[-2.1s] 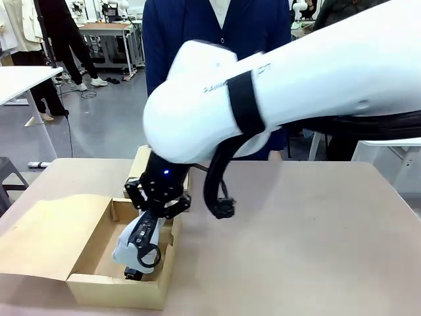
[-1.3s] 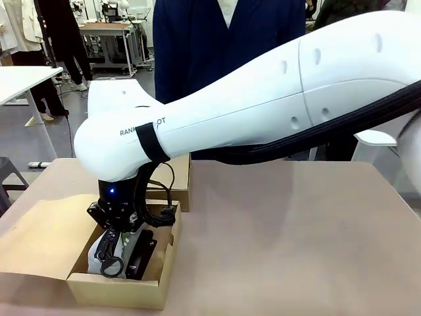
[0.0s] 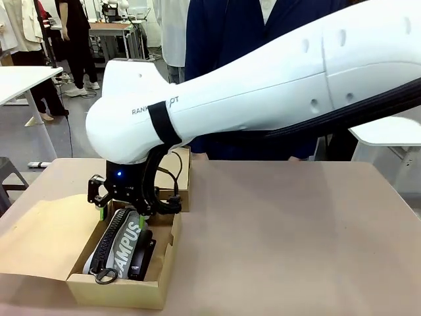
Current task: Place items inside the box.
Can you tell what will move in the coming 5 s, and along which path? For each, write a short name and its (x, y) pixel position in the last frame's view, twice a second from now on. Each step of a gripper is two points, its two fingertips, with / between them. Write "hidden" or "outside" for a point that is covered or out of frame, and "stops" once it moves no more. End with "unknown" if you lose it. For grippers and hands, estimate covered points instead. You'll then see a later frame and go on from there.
robot's left gripper: outside outside outside outside outside outside outside outside/(0, 163) (75, 182)/(87, 180) (73, 200)/(86, 190) (44, 189)/(58, 168)
robot's right gripper: (140, 227)/(105, 219) (193, 215)/(154, 204) (195, 223)/(155, 214) (231, 184)/(197, 165) (350, 174)/(348, 135) (365, 181)/(364, 145) (376, 173)/(379, 135) stops

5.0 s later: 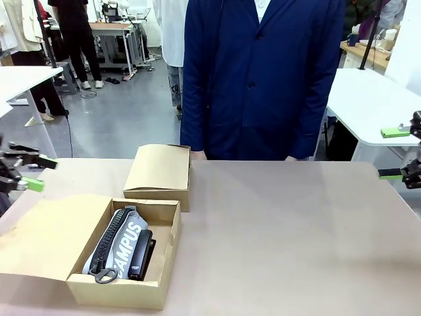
grey zippered pencil case: (116, 245) (116, 245) (116, 245) (124, 247) (136, 251) stops
cardboard box with hinged lid: (96, 251) (96, 251) (96, 251) (100, 251) (106, 247) (113, 243) (128, 246) (143, 248) (146, 249) (146, 251) (148, 256)
robot's left gripper: (44, 189)/(58, 168) (20, 199)/(25, 177) (19, 223)/(26, 200) (34, 236)/(50, 216) (38, 219)/(60, 200) (54, 216)/(84, 194) (91, 219)/(120, 197) (119, 179)/(129, 157) (152, 200)/(159, 171) (149, 234)/(162, 203) (151, 241)/(164, 210)

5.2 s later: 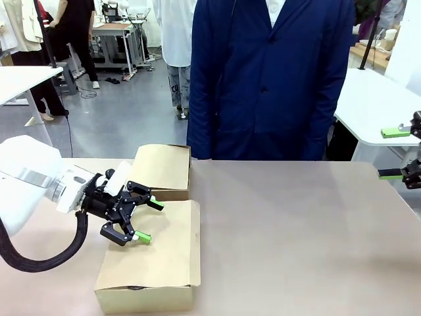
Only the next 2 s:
robot's left gripper: (151, 241)/(164, 210) (129, 214)/(141, 188) (127, 212)/(139, 187) (125, 211)/(138, 187) (96, 186)/(115, 178)

